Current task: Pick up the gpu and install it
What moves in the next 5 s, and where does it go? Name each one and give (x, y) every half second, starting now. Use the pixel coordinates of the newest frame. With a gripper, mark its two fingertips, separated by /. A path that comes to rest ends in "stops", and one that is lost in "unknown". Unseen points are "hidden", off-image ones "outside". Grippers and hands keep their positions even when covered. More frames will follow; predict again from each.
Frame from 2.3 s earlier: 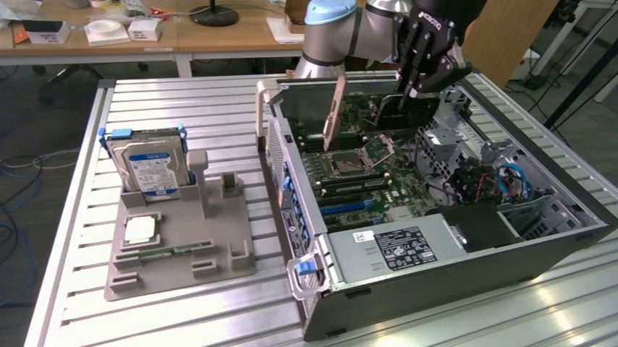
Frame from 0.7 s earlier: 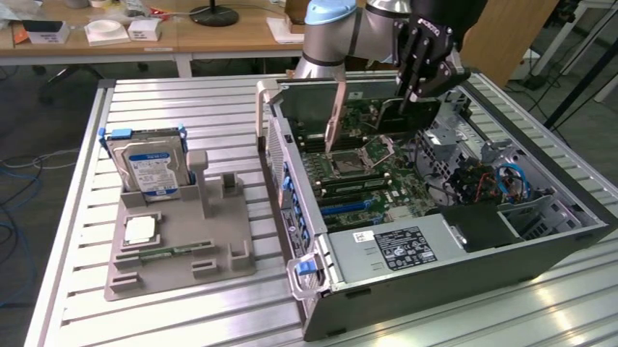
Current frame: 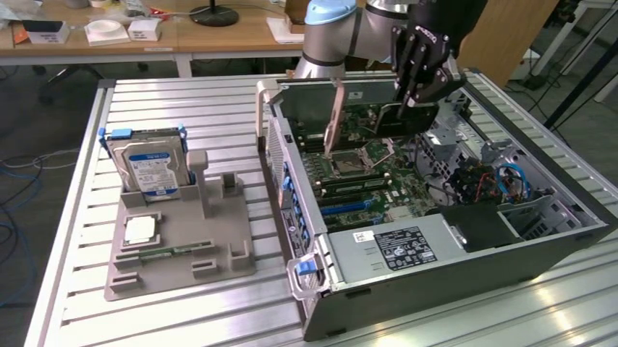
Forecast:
graphics card with metal bracket: (380, 120) (380, 123) (378, 127) (377, 130) (376, 133) (375, 136) (374, 138) (373, 141) (372, 144) stops
gripper: (397, 112)/(402, 119) (396, 115)/(401, 122) (394, 118)/(399, 126) (393, 121)/(398, 129) (392, 124)/(397, 131) (391, 127)/(396, 134) (390, 129)/(395, 137) (389, 131)/(394, 139) (389, 134)/(393, 141) (388, 136)/(392, 144) (387, 139)/(391, 146)

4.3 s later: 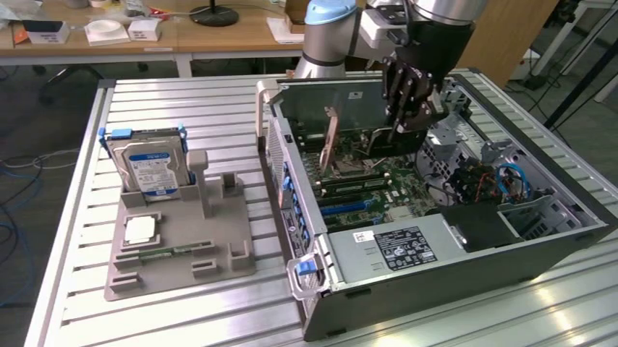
graphics card with metal bracket: (372, 146) (371, 147) (371, 150) (370, 152) (369, 154) (369, 156) (368, 157) stops
gripper: (388, 135)/(393, 143) (387, 138)/(392, 145) (387, 140)/(391, 147) (386, 142)/(390, 149) (385, 145)/(389, 152) (384, 147)/(388, 154) (384, 147)/(388, 155) (384, 148)/(388, 155) (383, 150)/(387, 157) stops

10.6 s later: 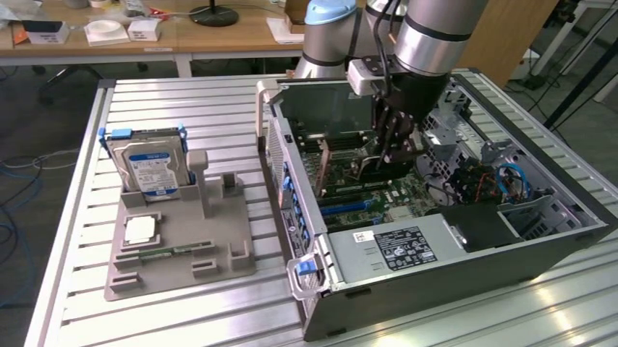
graphics card with metal bracket: (363, 172) (362, 173) (361, 175) (360, 178) (359, 181) (356, 184) (354, 186) (353, 188) (351, 190) stops
gripper: (378, 163)/(381, 170) (377, 165)/(381, 172) (376, 167)/(380, 174) (375, 169)/(378, 176) (372, 171)/(376, 178) (370, 174)/(374, 182) (364, 178)/(367, 186) (360, 181)/(363, 188) (359, 182)/(362, 190) (358, 185)/(361, 192) (355, 190)/(358, 198)

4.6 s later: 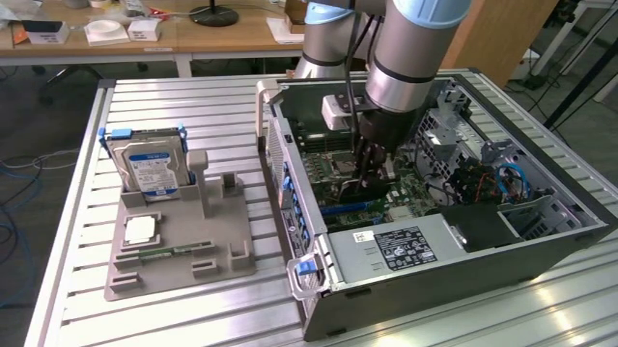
gripper: (358, 185)/(361, 193) (355, 191)/(358, 198) (354, 193)/(357, 200) (354, 193)/(357, 200) (354, 193)/(357, 201) (353, 193)/(357, 201) (352, 188)/(359, 205) (353, 184)/(361, 203) (355, 175)/(364, 195) stops

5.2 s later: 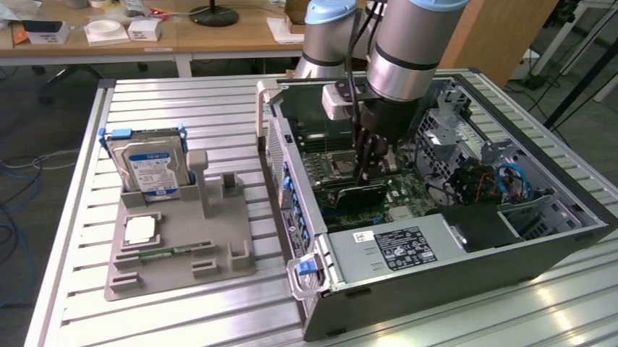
gripper: (358, 178)/(362, 187) (360, 182)/(360, 183) (360, 182)/(360, 183) (360, 182)/(360, 183) (360, 182)/(360, 183) (359, 185)/(359, 185) (356, 188)/(356, 189) (355, 191)/(355, 191) (354, 192)/(354, 192) (355, 189)/(355, 189) (355, 186)/(355, 187)

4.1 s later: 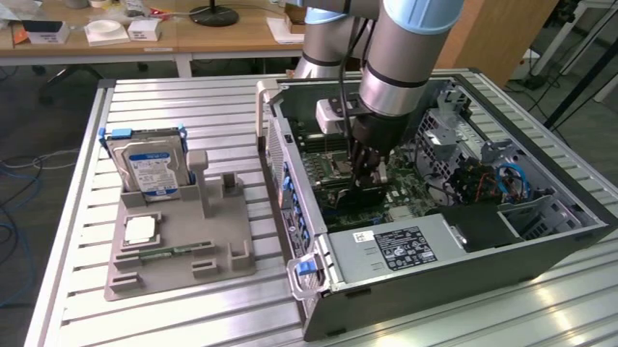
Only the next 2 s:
gripper: (354, 192)/(354, 192) (355, 188)/(355, 189) (355, 186)/(355, 186) (351, 184)/(352, 184) (345, 183)/(345, 183)

